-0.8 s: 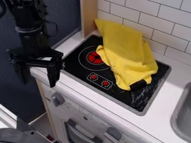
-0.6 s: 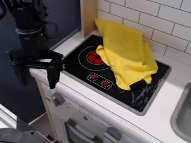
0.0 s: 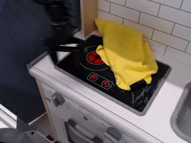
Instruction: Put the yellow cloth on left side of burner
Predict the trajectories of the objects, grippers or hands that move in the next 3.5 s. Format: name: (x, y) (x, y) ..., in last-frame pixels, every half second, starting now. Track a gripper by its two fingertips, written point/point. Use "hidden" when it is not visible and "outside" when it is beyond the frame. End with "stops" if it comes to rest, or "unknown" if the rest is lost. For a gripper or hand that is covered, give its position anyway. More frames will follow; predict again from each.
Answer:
yellow cloth: (126, 54) (126, 55) (125, 58) (125, 60) (126, 68) (129, 77) (134, 85) (135, 89)
black robot gripper: (55, 64)/(78, 66) (89, 55)/(110, 61) (98, 63)/(119, 67) (107, 70)/(128, 74) (116, 84)/(137, 88) (125, 99)/(148, 104) (129, 100)/(154, 107) (127, 86)/(155, 93)

